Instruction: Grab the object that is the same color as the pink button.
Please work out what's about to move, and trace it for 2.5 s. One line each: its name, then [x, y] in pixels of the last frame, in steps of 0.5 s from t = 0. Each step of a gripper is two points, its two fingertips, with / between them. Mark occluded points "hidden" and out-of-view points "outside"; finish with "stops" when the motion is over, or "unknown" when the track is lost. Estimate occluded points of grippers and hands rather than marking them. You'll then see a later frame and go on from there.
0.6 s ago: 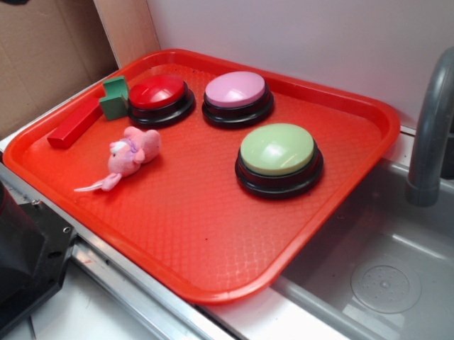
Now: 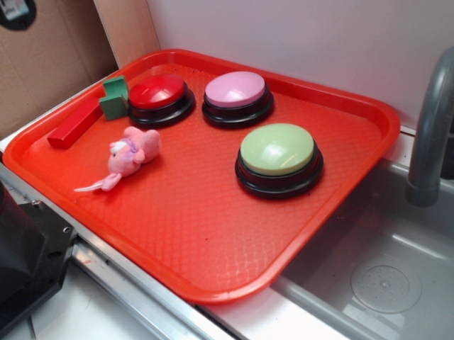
pink plush bunny: [128, 157] [128, 157] [128, 157] [127, 155] [123, 150] [109, 119]
robot's right gripper: outside/[27, 19] [34, 59]/[58, 82] [82, 110]/[109, 132] [111, 149]/[139, 169] [119, 160]/[140, 173] [105, 120]/[125, 131]

